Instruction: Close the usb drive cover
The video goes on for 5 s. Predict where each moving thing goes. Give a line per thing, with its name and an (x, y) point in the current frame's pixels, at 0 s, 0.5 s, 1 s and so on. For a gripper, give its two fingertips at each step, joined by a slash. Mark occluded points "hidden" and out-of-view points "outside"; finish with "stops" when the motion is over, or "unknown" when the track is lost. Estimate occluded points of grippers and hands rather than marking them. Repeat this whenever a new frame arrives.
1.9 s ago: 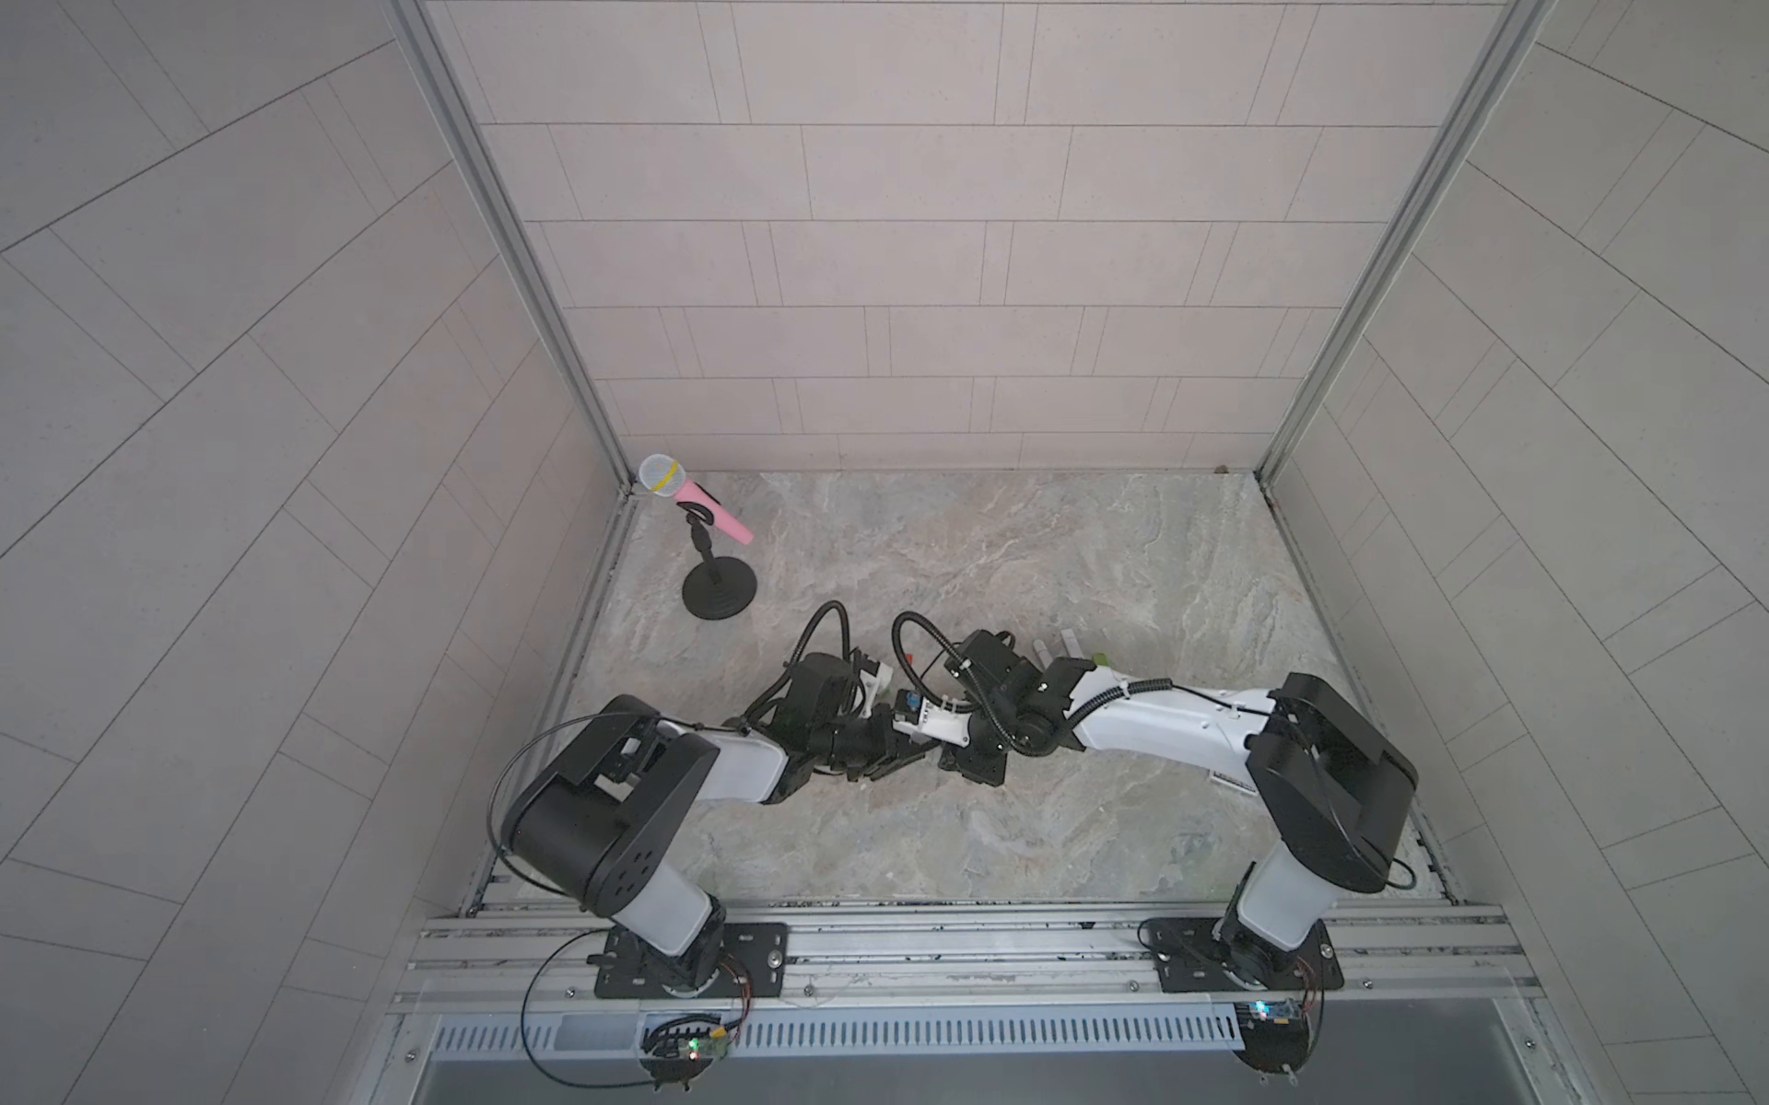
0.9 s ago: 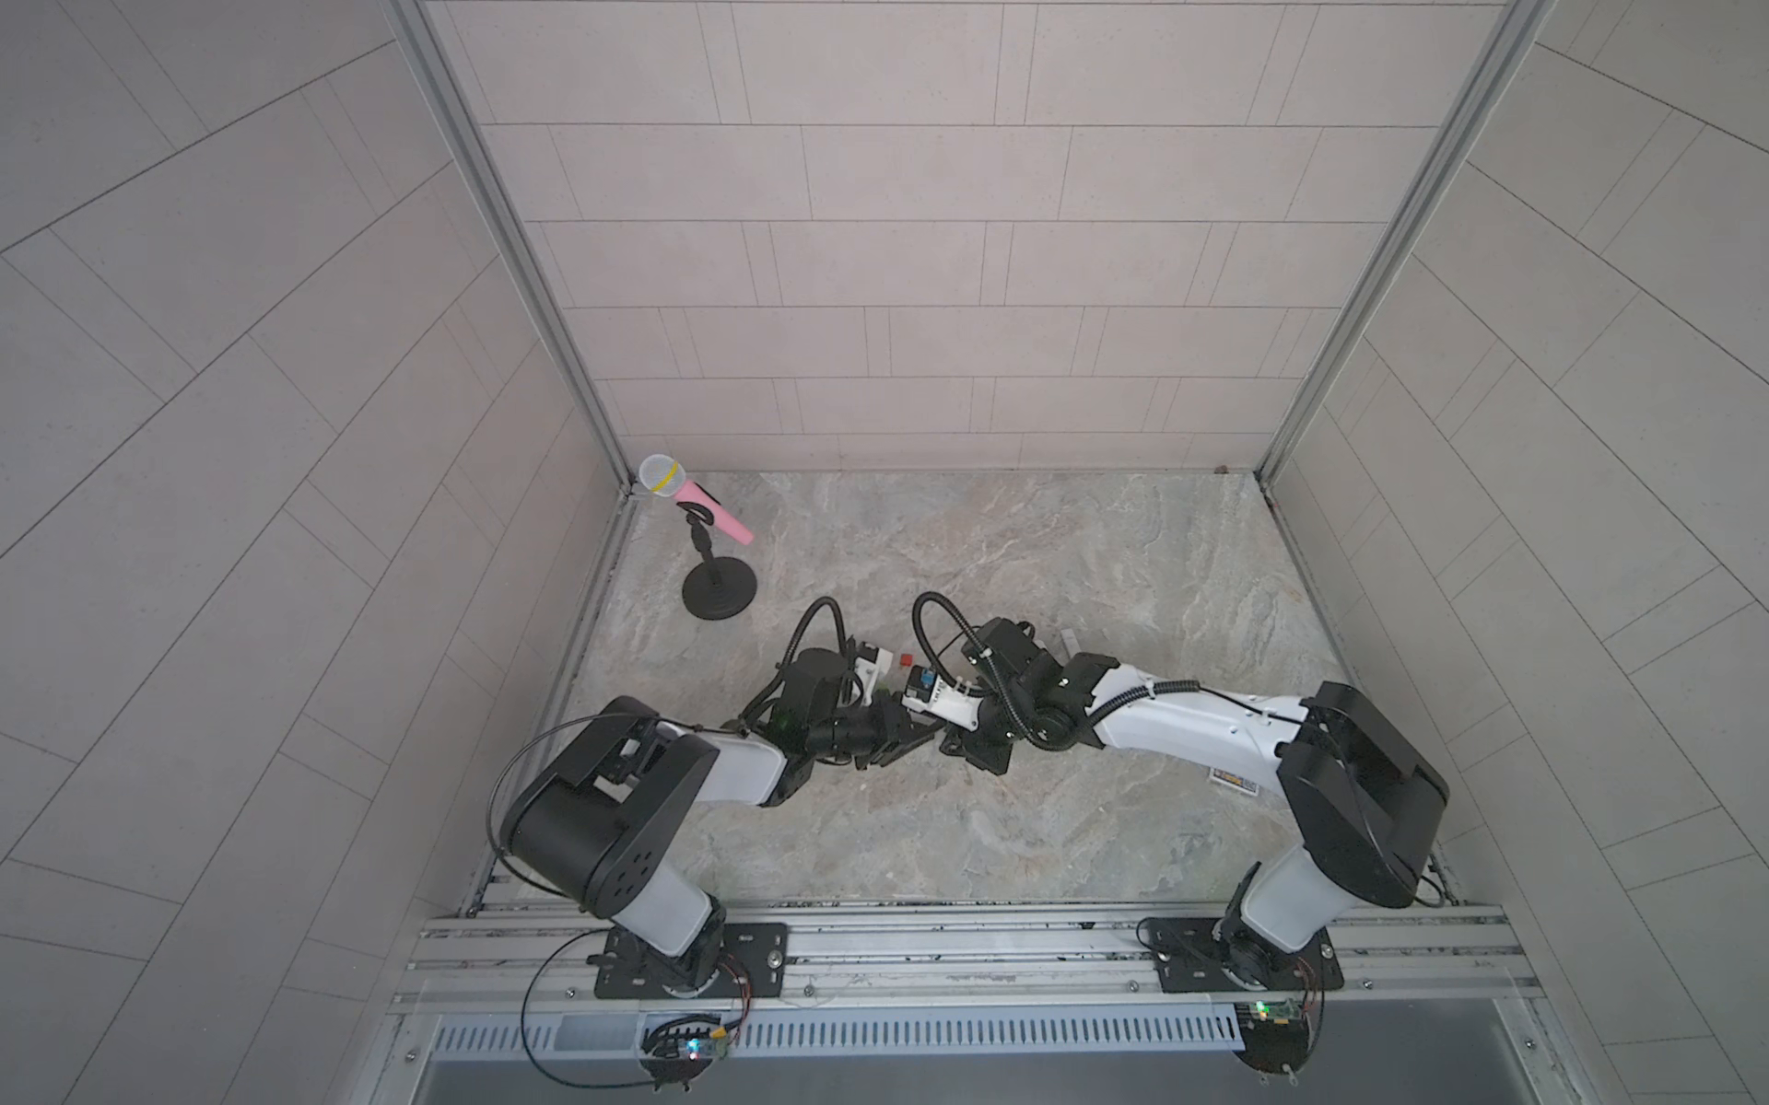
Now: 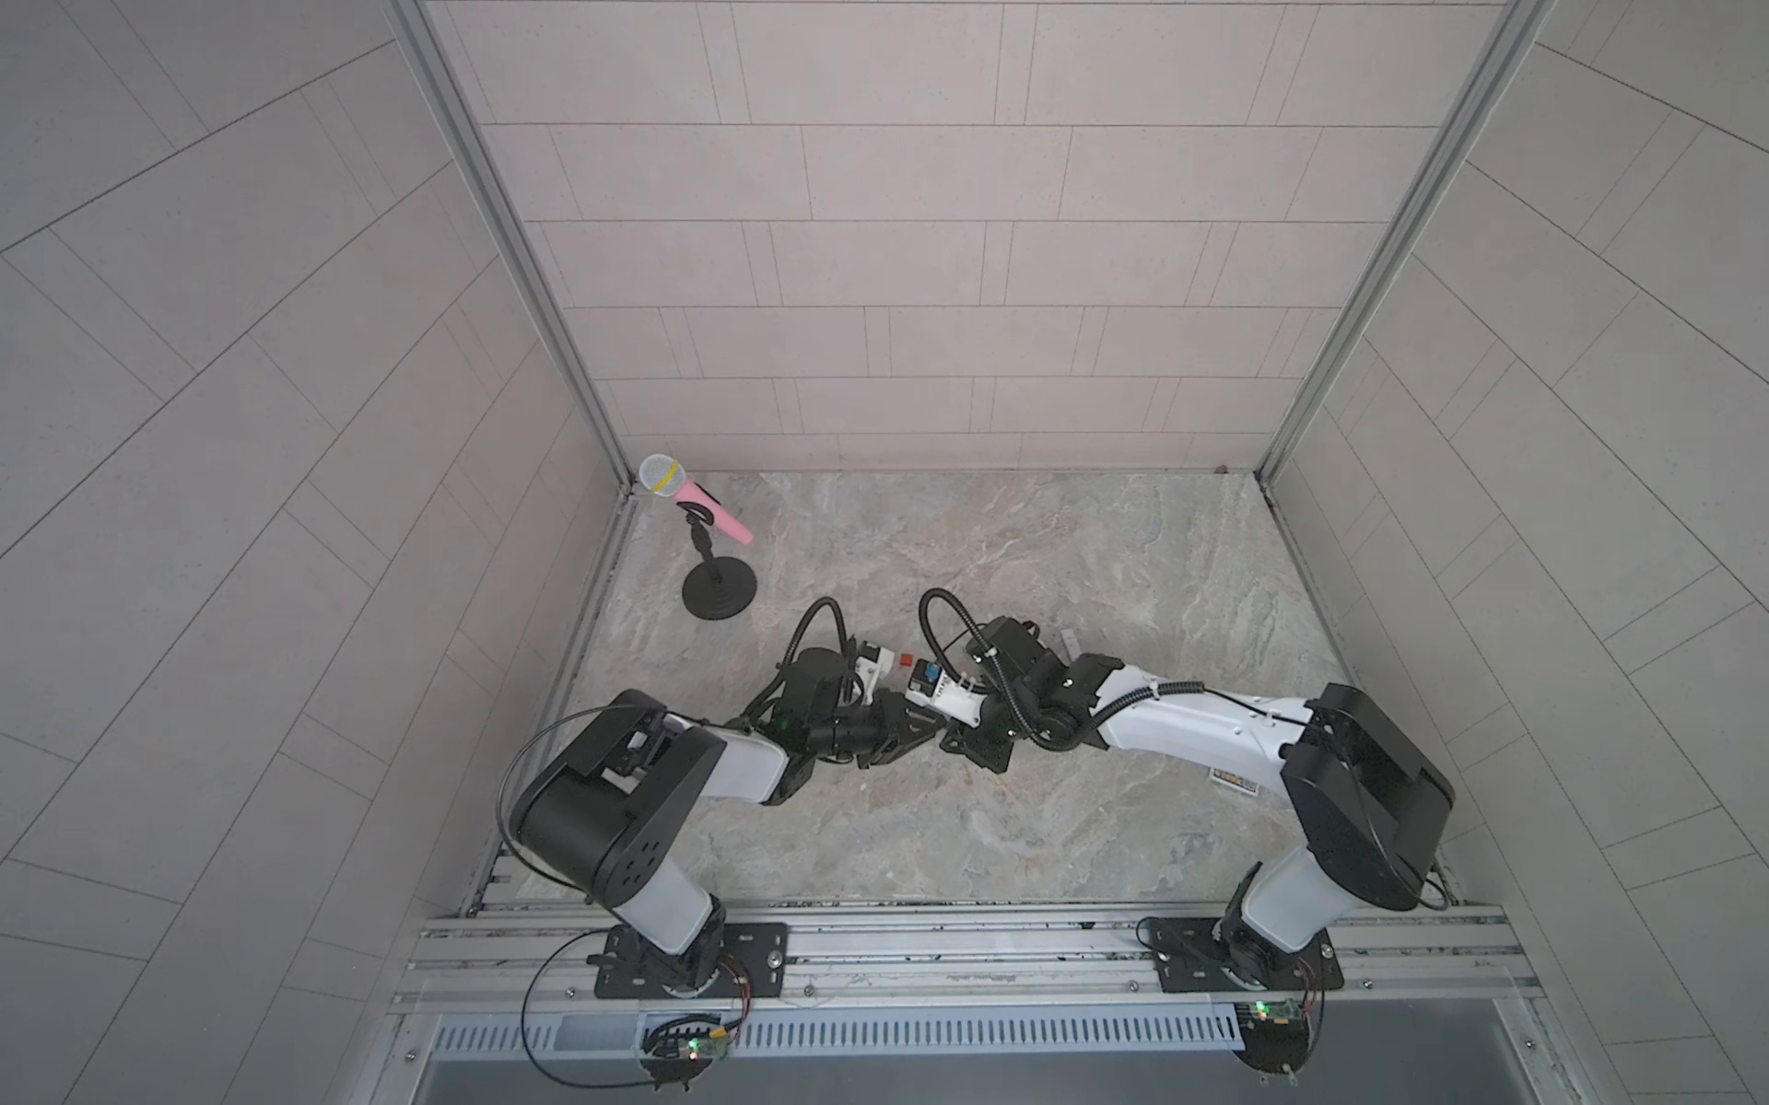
right gripper: (943, 732)/(940, 743) (943, 732)/(940, 743) (943, 732)/(940, 743) (943, 732)/(940, 743) (943, 731)/(939, 743) (945, 726)/(939, 740) (985, 708)/(979, 719) (1041, 678)/(1033, 692) (1052, 715)/(1042, 729) (1051, 733)/(1040, 752) (1046, 726)/(1035, 742)

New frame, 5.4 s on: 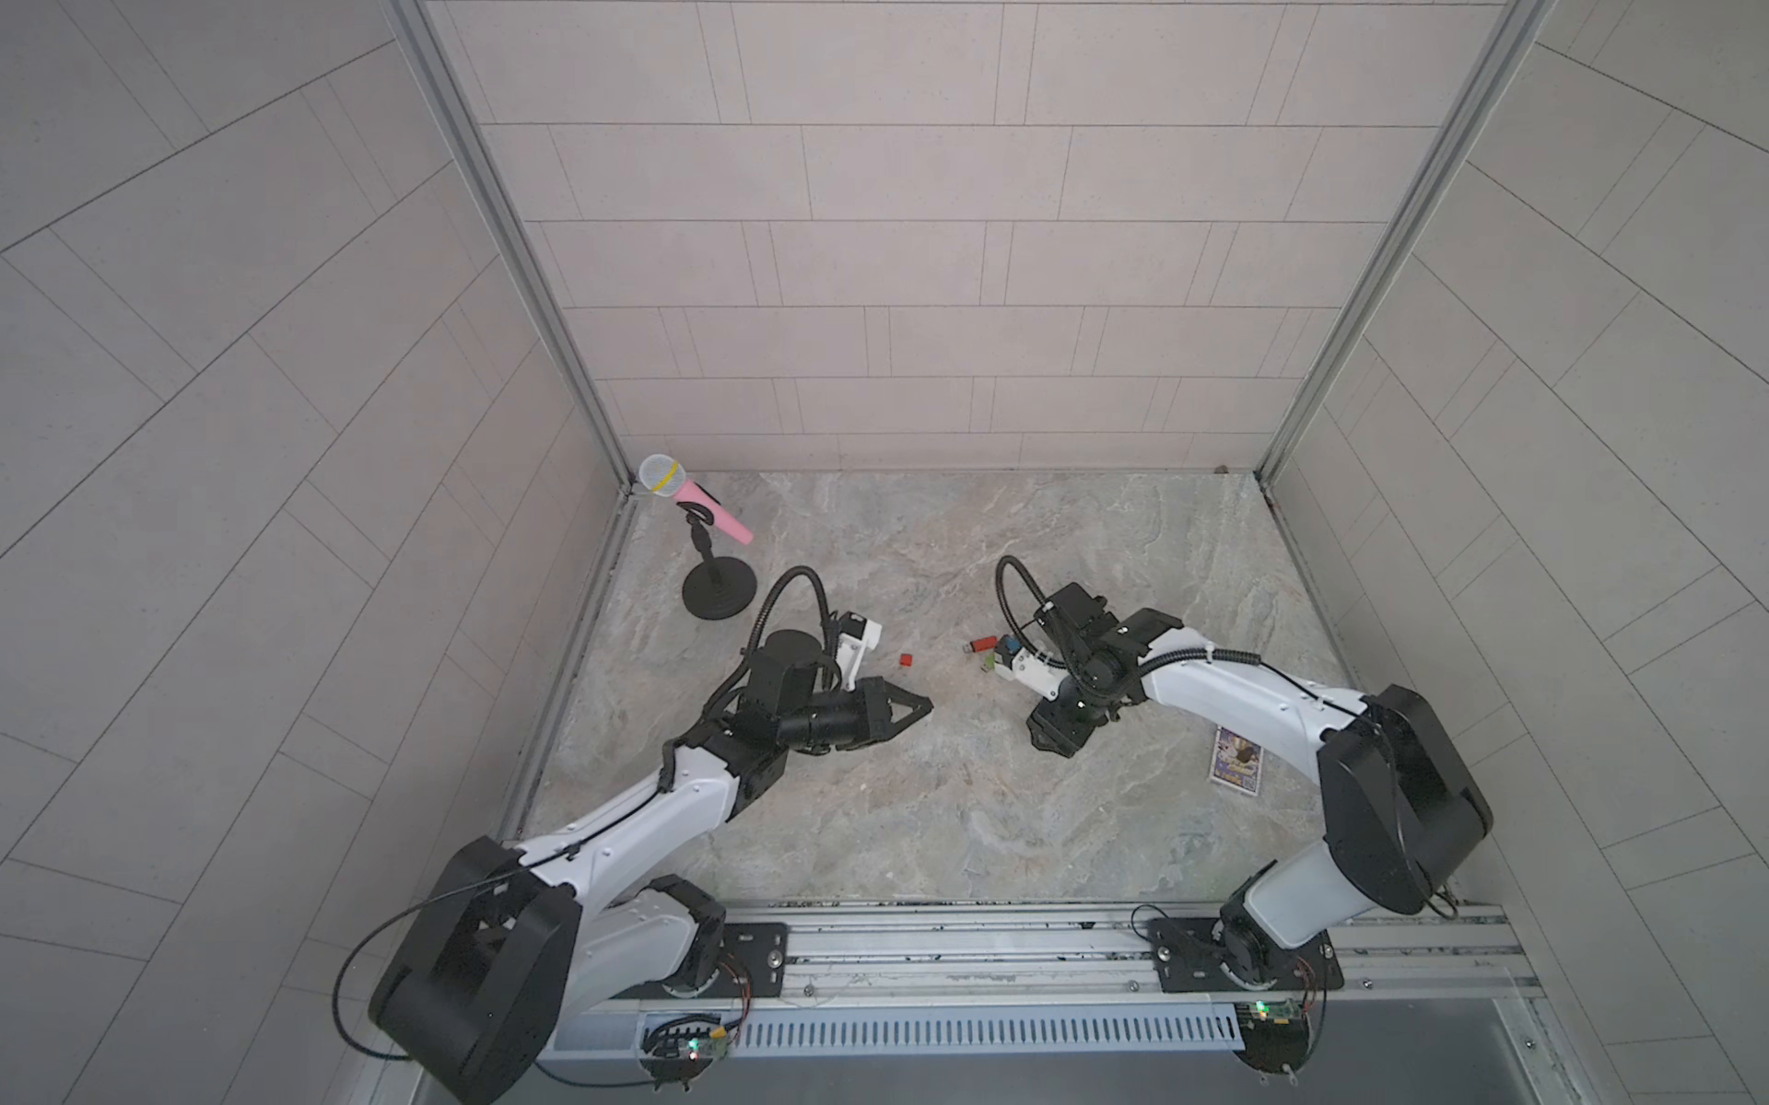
white usb drive: hidden (1056, 735) hidden hidden (1034, 721) (989, 714) (955, 709) (942, 702) stops
right gripper: (1042, 718)/(1031, 732) (1057, 727)/(1049, 741) (1053, 723)/(1046, 735) (1051, 723)/(1046, 734) (1040, 715)/(1035, 727) (997, 712)/(992, 723) (964, 709)/(958, 720) (951, 703)/(946, 714) stops

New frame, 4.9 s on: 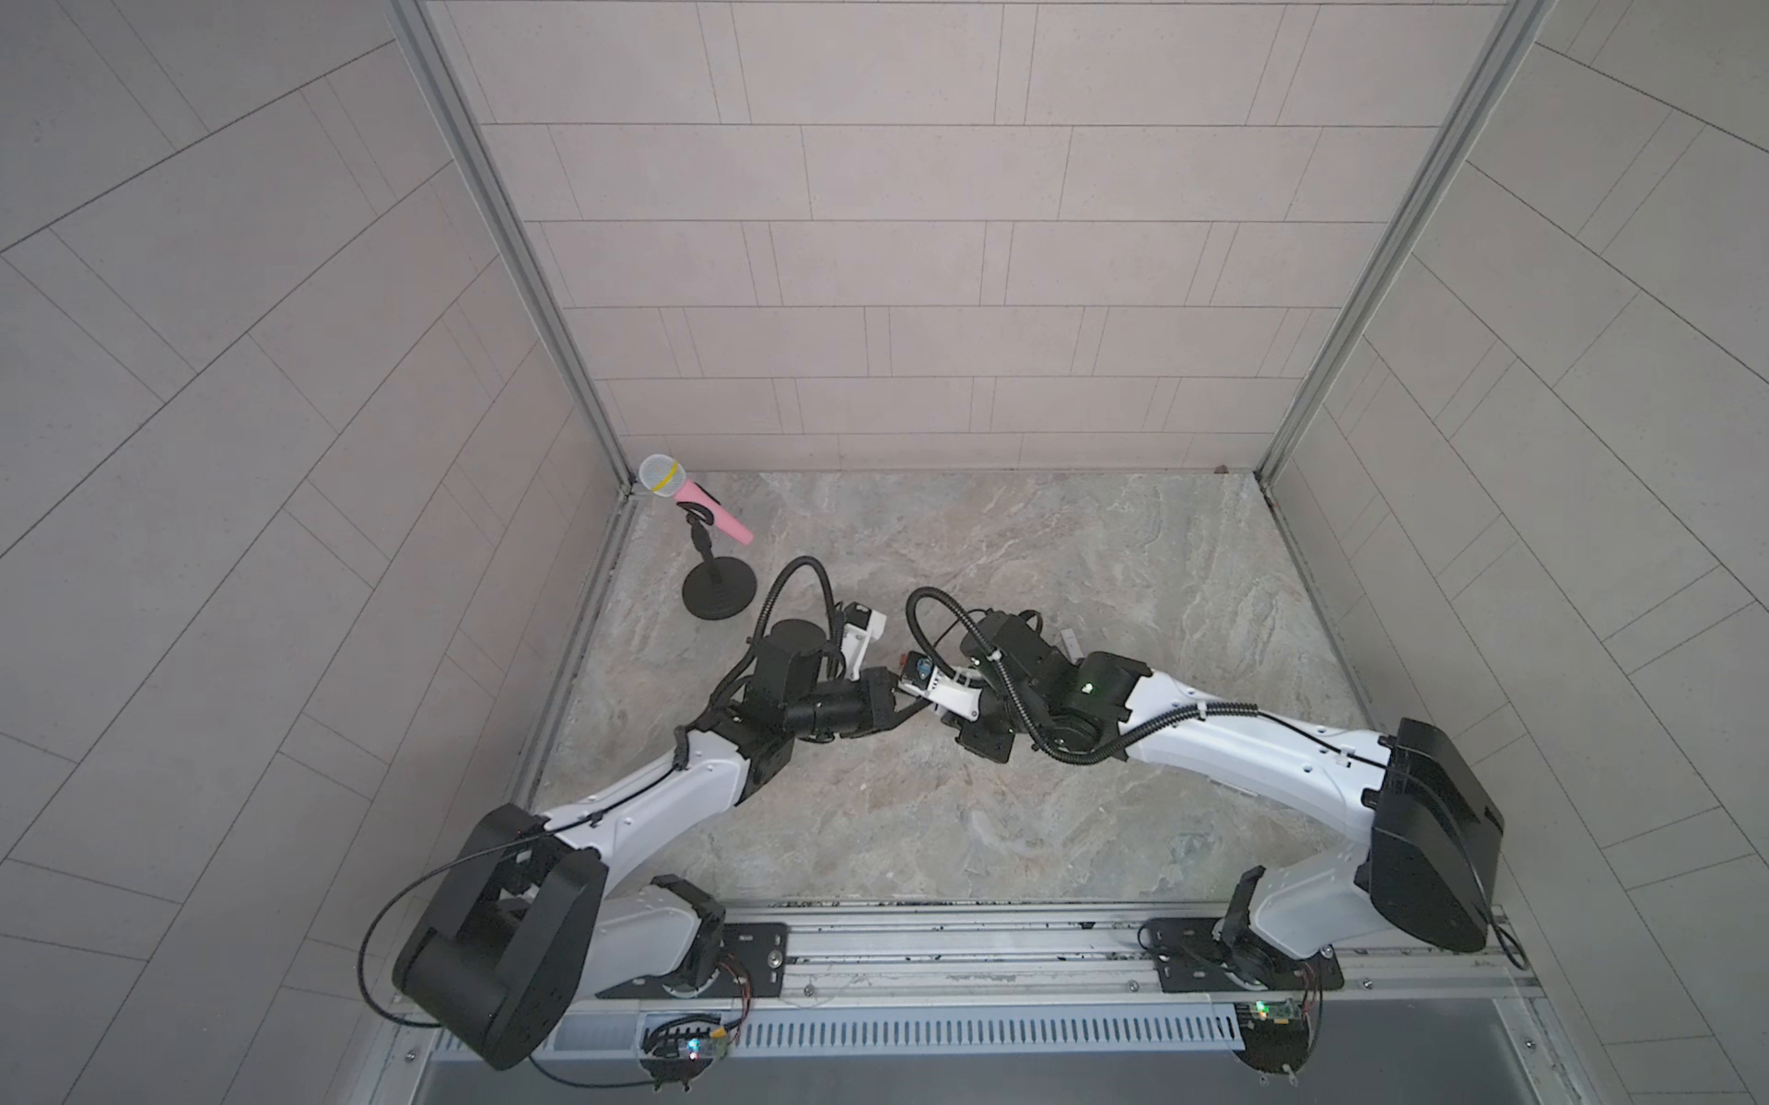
left gripper: (929, 693)/(929, 699) (931, 691)/(931, 699) (937, 688)/(937, 709) (913, 681)/(907, 709) (886, 675)/(876, 707) (862, 673)/(856, 705) (834, 672)/(834, 703) stops
right gripper: (945, 702)/(940, 713) (945, 699)/(940, 710) (950, 704)/(945, 715) (1010, 715)/(1001, 726) (1074, 726)/(1060, 737) (1021, 702)/(1004, 712) (951, 672)/(928, 681) (915, 656)/(890, 660) stops

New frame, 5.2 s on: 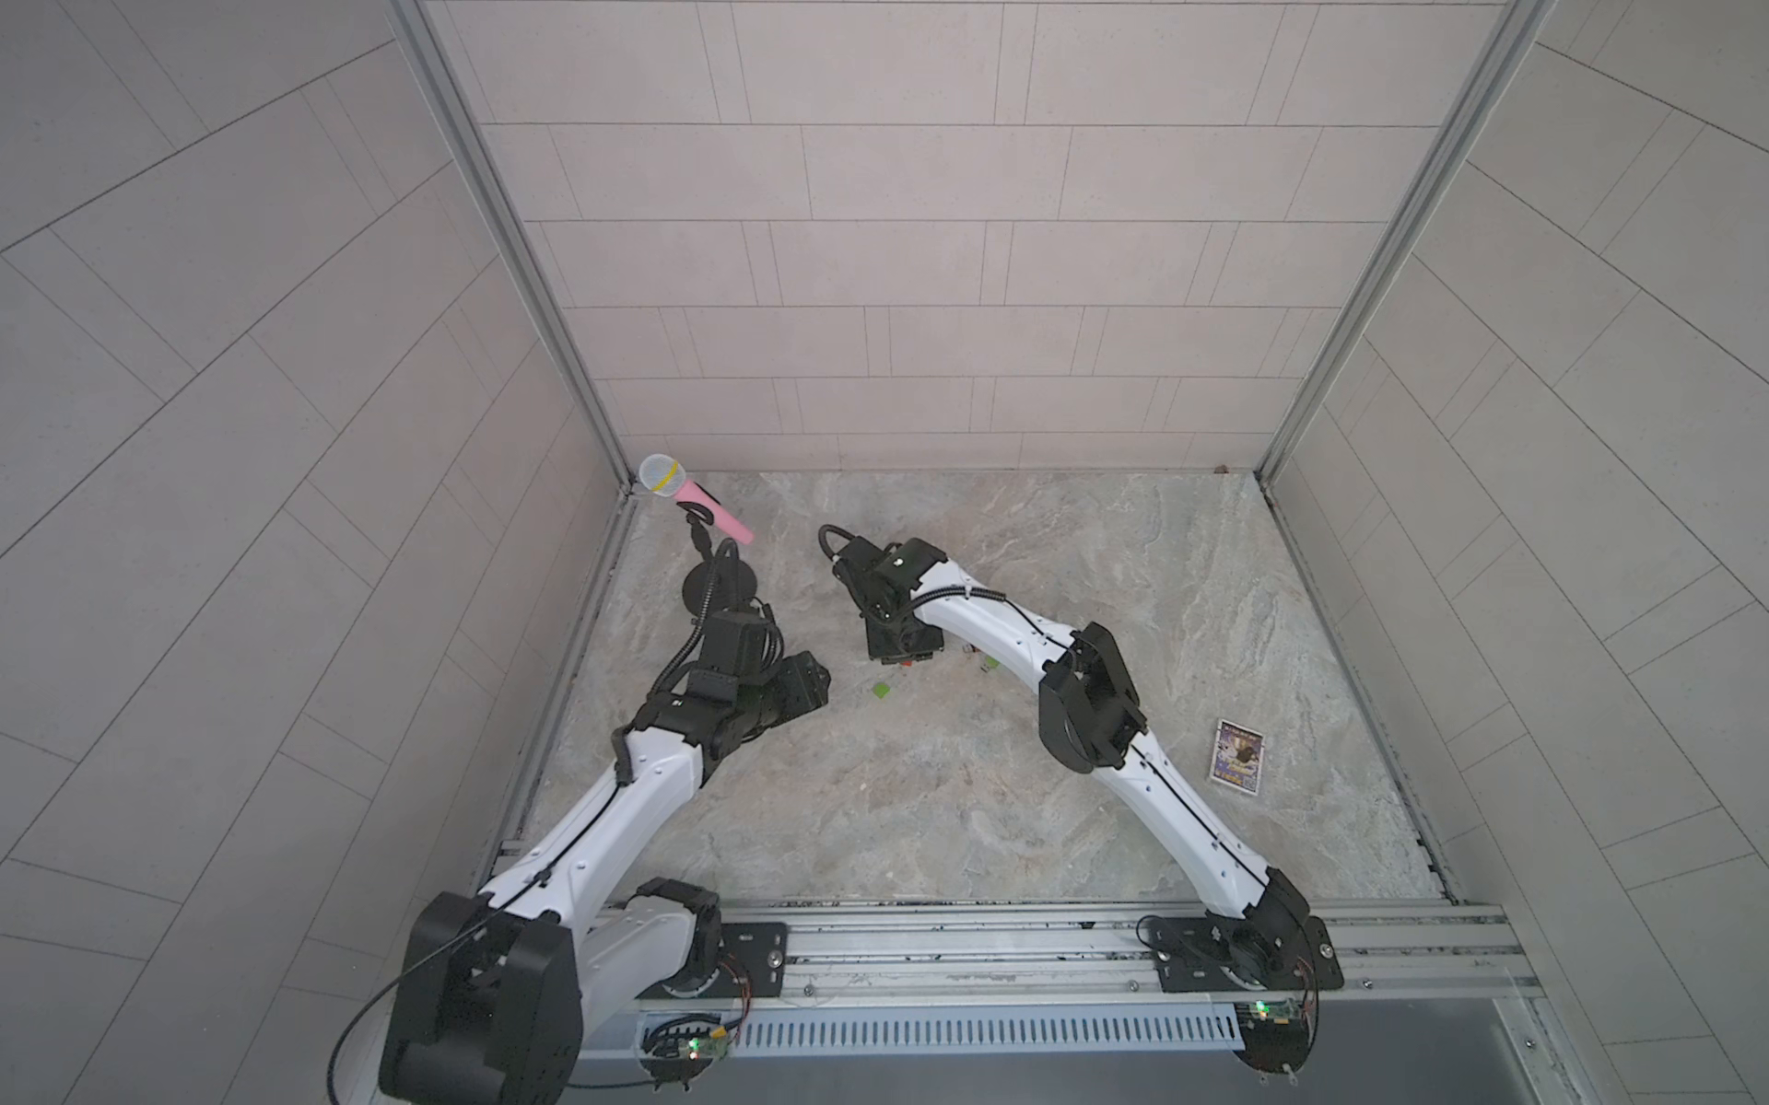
red usb cap: (907, 660) (912, 669) (920, 682) hidden hidden hidden (965, 738) hidden hidden hidden (962, 729)
left gripper: (826, 669)/(826, 699) (826, 669)/(826, 699) (828, 670)/(828, 700) (830, 672)/(829, 703) (834, 674)/(831, 704) (855, 690)/(846, 715) (911, 704)/(914, 724) (947, 717)/(949, 735) (956, 724)/(956, 738) stops
right gripper: (912, 657)/(898, 660) (918, 665)/(904, 672) (944, 700)/(931, 708) (971, 737)/(960, 745) (973, 740)/(962, 749) (975, 738)/(968, 749) (972, 734)/(966, 745) (964, 730)/(961, 741) (962, 729)/(959, 740) (962, 727)/(959, 740) (975, 718)/(970, 732)

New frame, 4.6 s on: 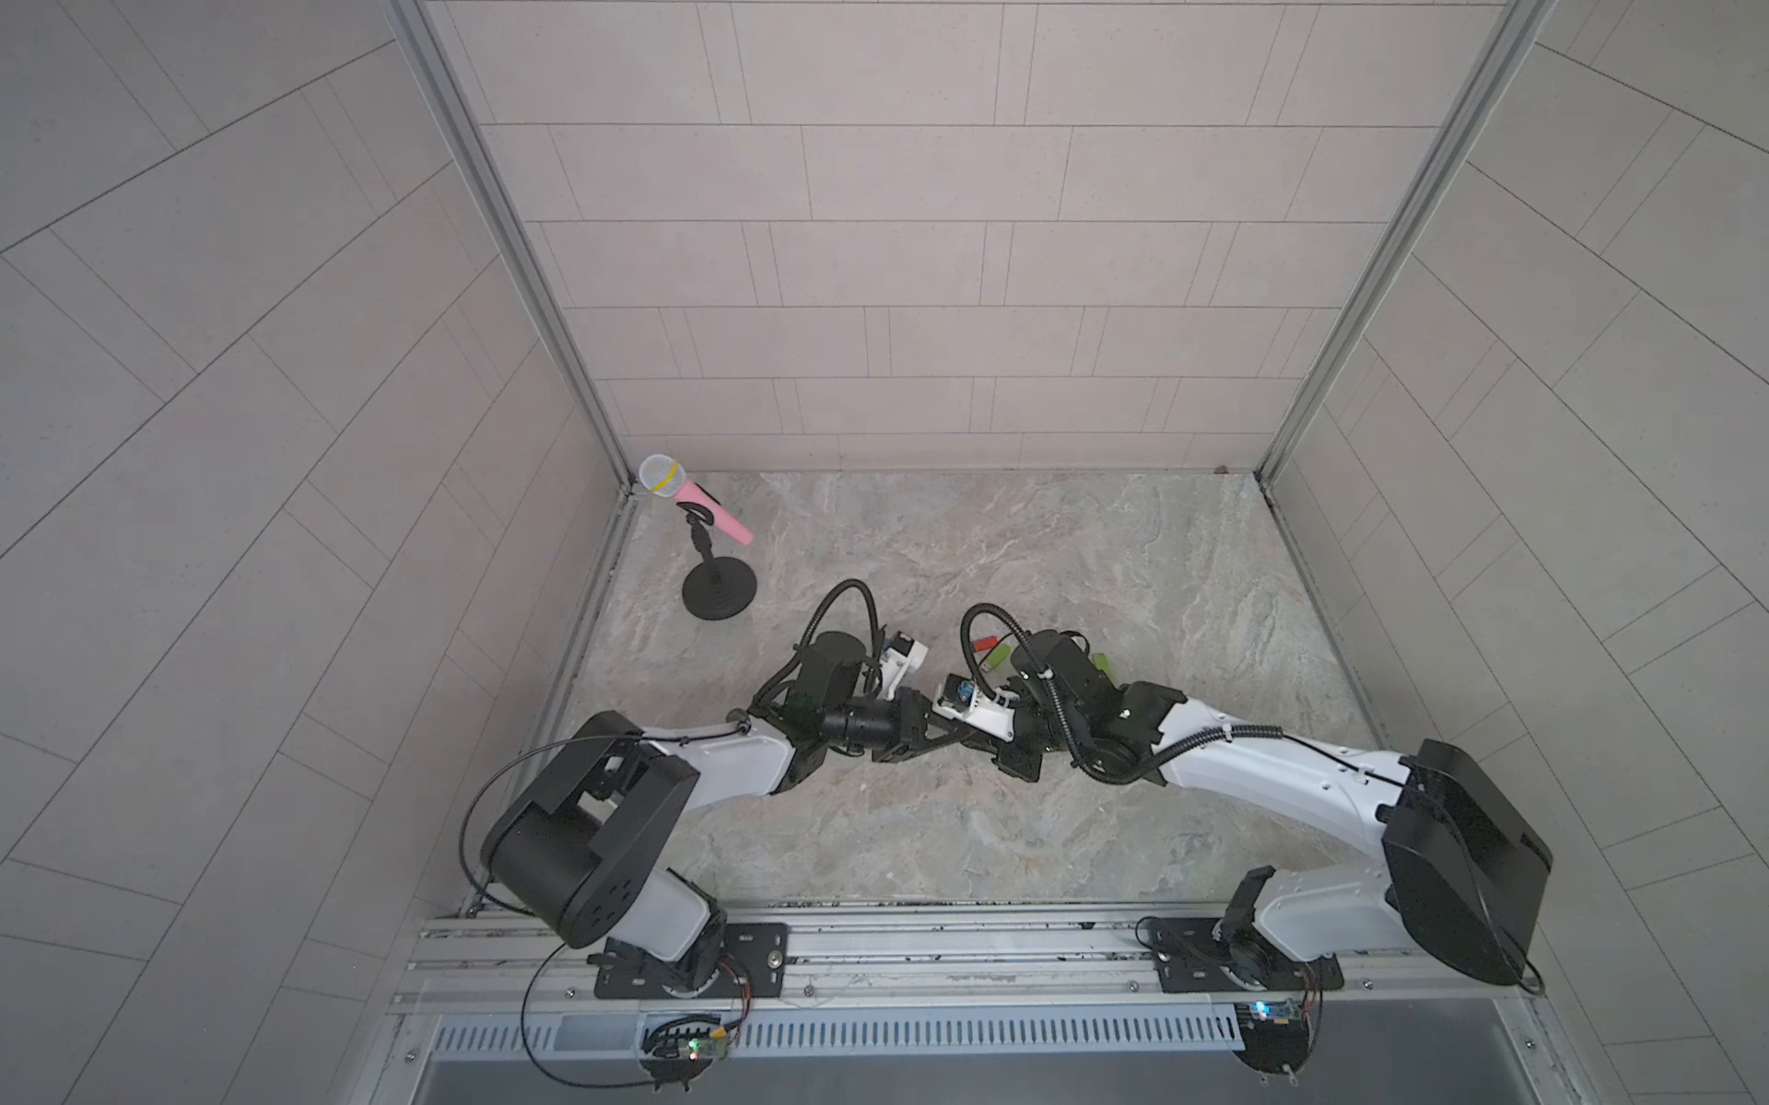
red usb cap: hidden (962, 729) (904, 693) (898, 695) (895, 696) (895, 697) (894, 698) (898, 700) (922, 706) (938, 699) (944, 701)
red usb drive: (984, 644) (984, 644) (984, 644) hidden hidden hidden hidden hidden (983, 706) (967, 710) (963, 708)
left gripper: (962, 729)/(959, 738) (959, 724)/(959, 732) (904, 685)/(901, 693) (900, 687)/(897, 695) (898, 688)/(895, 696) (897, 688)/(894, 697) (895, 690)/(892, 698) (898, 692)/(895, 701) (921, 700)/(919, 708) (936, 694)/(936, 702) (944, 696)/(944, 704)
right gripper: (962, 727)/(959, 740) (978, 715)/(973, 729) (1003, 641)/(995, 655) (988, 637)/(981, 653) (980, 638)/(974, 652) (976, 652)/(971, 663) (971, 681)/(966, 692) (974, 703)/(969, 714) (986, 701)/(981, 712) (972, 707)/(967, 718) (968, 705)/(963, 716)

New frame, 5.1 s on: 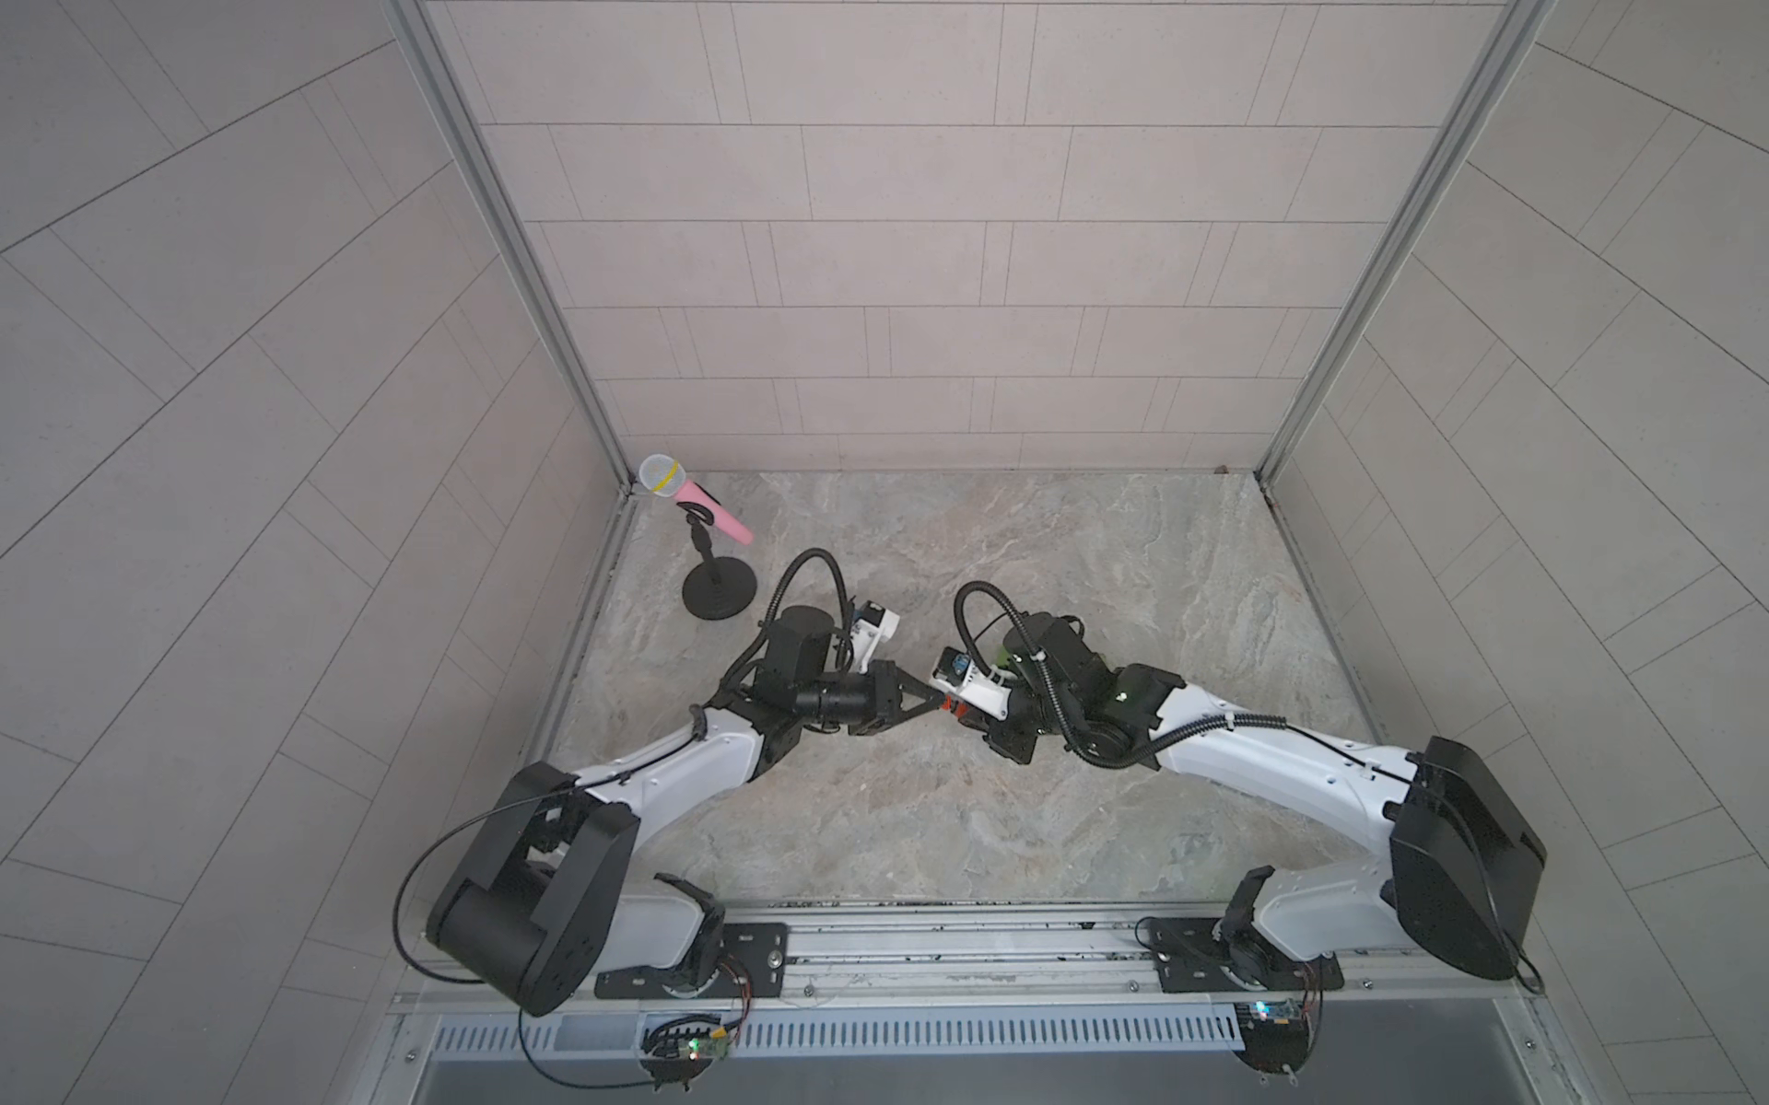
red usb cap: (945, 702) (950, 704) (953, 707) (956, 705) (956, 700) (959, 697) (993, 707) hidden hidden hidden (1023, 727)
red usb drive: (962, 707) (964, 709) (967, 710) (970, 708) (970, 703) (973, 702) (1005, 715) hidden hidden hidden (1034, 738)
left gripper: (945, 696)/(945, 704) (950, 698)/(950, 707) (953, 701)/(953, 709) (956, 697)/(956, 706) (956, 694)/(956, 702) (956, 686)/(956, 704) (926, 679)/(917, 699) (900, 672)/(888, 694) (893, 671)/(882, 695) (888, 671)/(877, 696) (874, 673)/(863, 701)
right gripper: (967, 704)/(962, 715) (970, 707)/(964, 718) (972, 707)/(967, 718) (975, 705)/(970, 716) (976, 700)/(970, 711) (978, 699)/(973, 710) (1009, 708)/(999, 719) (1028, 718)/(1017, 729) (1033, 727)/(1022, 738) (1040, 732)/(1024, 743) (1035, 706)/(1014, 717)

